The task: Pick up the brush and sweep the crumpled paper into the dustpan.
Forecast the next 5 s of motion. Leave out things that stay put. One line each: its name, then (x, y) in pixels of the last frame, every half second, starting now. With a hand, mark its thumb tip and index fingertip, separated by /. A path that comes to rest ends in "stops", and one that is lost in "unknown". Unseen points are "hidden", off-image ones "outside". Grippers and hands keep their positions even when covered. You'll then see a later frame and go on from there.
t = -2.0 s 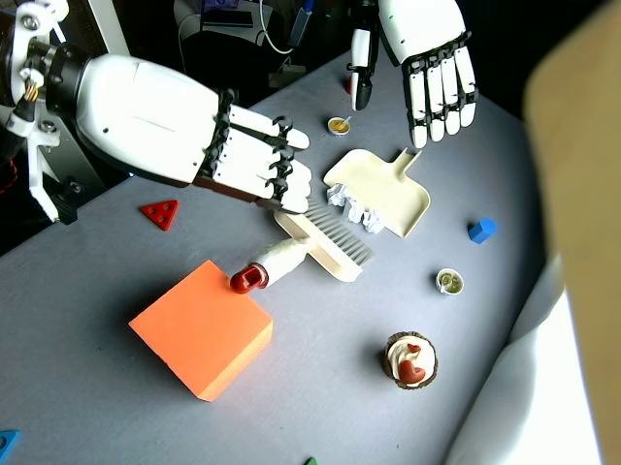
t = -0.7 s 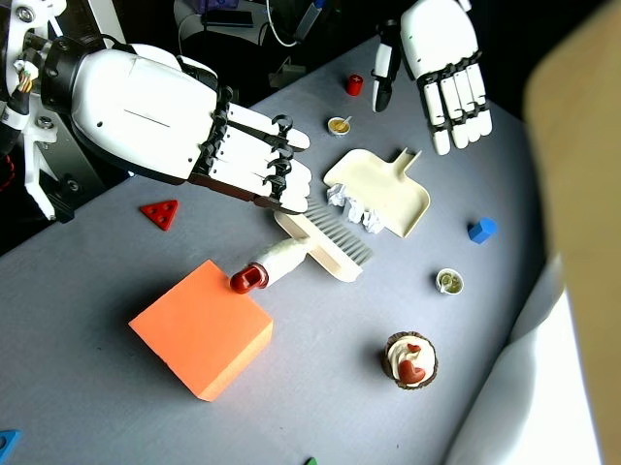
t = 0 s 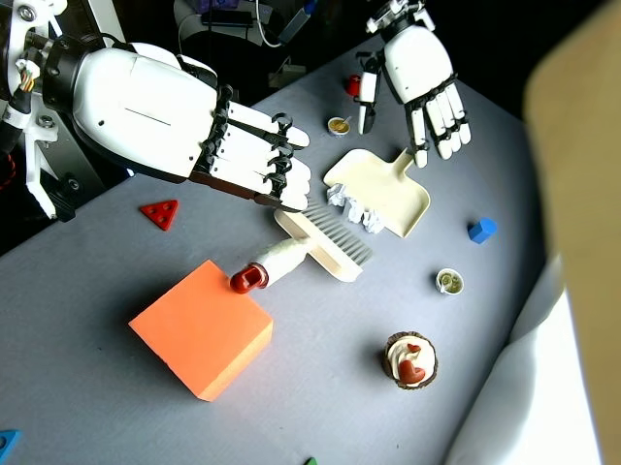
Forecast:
left robot hand: (231, 117)/(308, 140) (231, 118)/(308, 140) (233, 117)/(313, 137) (236, 117)/(320, 132) (234, 139)/(318, 157) (229, 176)/(308, 203) (228, 207)/(304, 241) (244, 214)/(318, 242) (259, 221)/(332, 243) (274, 228)/(347, 246) (286, 233)/(357, 248)
right robot hand: (364, 133)/(421, 166) (368, 142)/(421, 174) (374, 149)/(417, 174) (380, 155)/(411, 172) (383, 157)/(409, 171) (386, 157)/(409, 171) (389, 157)/(411, 171) (396, 160)/(418, 174) (404, 163)/(425, 177) stops

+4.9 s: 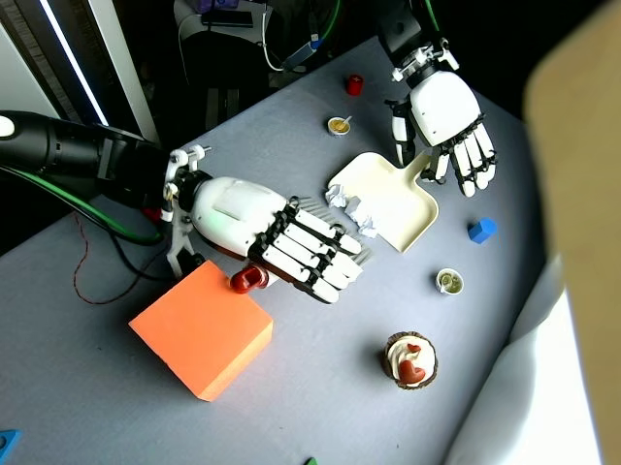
cream brush with red handle tip: (305, 248) (301, 246) (298, 245) (302, 234) (309, 216) (317, 199) (329, 192) (348, 190) (357, 167) (341, 175) (331, 178)
cream dustpan: (386, 198) (386, 196) (386, 194) (387, 194) (387, 195) (388, 195) (387, 194) (386, 193) (379, 192) (371, 190) (370, 188)
orange block: (202, 330) (201, 331) (201, 331) (210, 334) (224, 339) (239, 343) (244, 345) stops
left robot hand: (286, 232)/(359, 249) (286, 234)/(348, 244) (286, 235)/(337, 239) (295, 236)/(337, 234) (310, 237)/(344, 229) (324, 239)/(350, 224) (348, 238)/(354, 215) (371, 239)/(364, 210) (371, 216)/(369, 186) (340, 223)/(345, 193) (332, 219)/(334, 191)
right robot hand: (406, 165)/(427, 177) (404, 163)/(426, 175) (403, 161)/(425, 173) (403, 160)/(425, 172) (404, 160)/(426, 172) (404, 161)/(427, 172) (403, 160)/(426, 171) (402, 158)/(425, 170) (396, 158)/(418, 171) (390, 156)/(414, 170) (389, 154)/(412, 167)

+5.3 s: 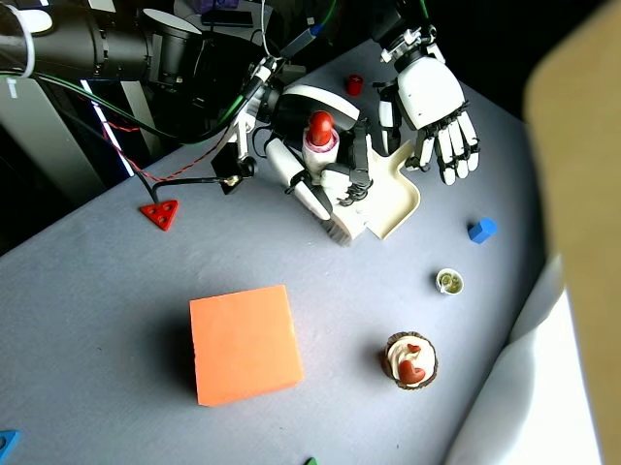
cream brush with red handle tip: (324, 180) (338, 167) (340, 163) (336, 170) (338, 178) (338, 177) (339, 176) (335, 177) (323, 181) (314, 188) (309, 199)
left robot hand: (327, 216)/(327, 190) (348, 202)/(345, 176) (347, 199)/(344, 175) (343, 209)/(339, 185) (350, 217)/(347, 192) (350, 218)/(347, 192) (350, 218)/(346, 192) (344, 223)/(338, 195) (332, 233)/(320, 205) (314, 235)/(313, 203) (285, 225)/(323, 186)
right robot hand: (389, 152)/(410, 166) (389, 152)/(408, 166) (386, 154)/(406, 167) (383, 156)/(403, 169) (384, 156)/(404, 169) (385, 156)/(404, 169) (385, 157)/(405, 169) (384, 157)/(410, 173) (383, 158)/(421, 181) (382, 158)/(434, 186) (385, 155)/(451, 187)

